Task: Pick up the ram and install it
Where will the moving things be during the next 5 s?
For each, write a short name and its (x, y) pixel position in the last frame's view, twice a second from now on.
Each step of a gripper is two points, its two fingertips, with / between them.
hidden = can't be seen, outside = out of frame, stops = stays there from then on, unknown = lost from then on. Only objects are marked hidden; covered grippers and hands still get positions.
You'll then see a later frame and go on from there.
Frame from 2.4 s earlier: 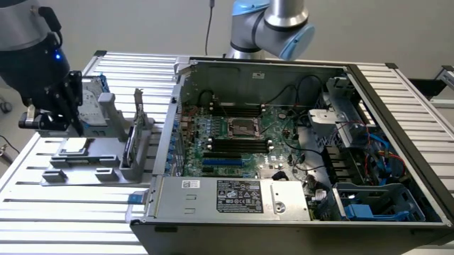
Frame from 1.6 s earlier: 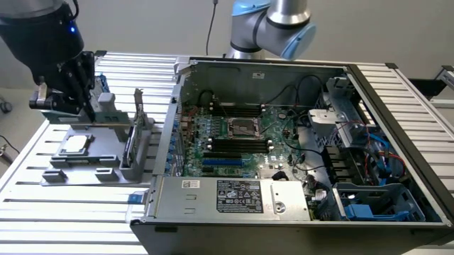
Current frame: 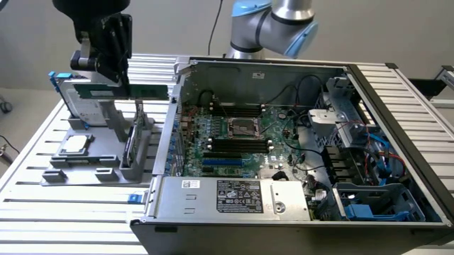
green RAM stick: (122, 92) (137, 92) (153, 92) (168, 91) (184, 92) (201, 95) (217, 98) (227, 100) (234, 102) (236, 103) (237, 105)
gripper: (125, 90)/(124, 92) (140, 89)/(139, 91) (155, 89)/(155, 91) (171, 89)/(170, 91) (186, 90)/(186, 92) (201, 92)/(201, 94) (215, 95)/(215, 97) (228, 98)/(228, 100) (234, 100)/(234, 102) (236, 101)/(236, 103) (237, 103)/(237, 104)

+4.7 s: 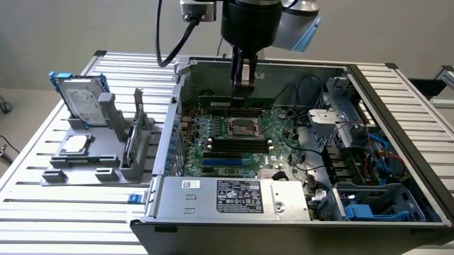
green RAM stick: (236, 103) (238, 106) (239, 109) (240, 111) (240, 112) (241, 114) (243, 116) (245, 118) (245, 120) (245, 123) (245, 125)
gripper: (237, 101)/(237, 103) (238, 104)/(238, 106) (239, 107)/(239, 109) (239, 110)/(239, 111) (240, 111)/(240, 113) (241, 112)/(241, 114) (243, 114)/(243, 115) (245, 116)/(245, 117) (244, 118)/(244, 120) (244, 121)/(244, 122) (244, 123)/(244, 125)

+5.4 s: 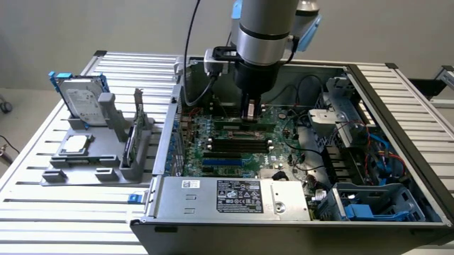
green RAM stick: (245, 127) (244, 130) (243, 133) (243, 136) (242, 138) (242, 140) stops
gripper: (244, 126)/(244, 127) (244, 128)/(244, 130) (244, 131)/(244, 133) (243, 134)/(243, 135) (242, 137)/(242, 138) (242, 139)/(242, 140) (242, 139)/(242, 140) (242, 139)/(242, 141) stops

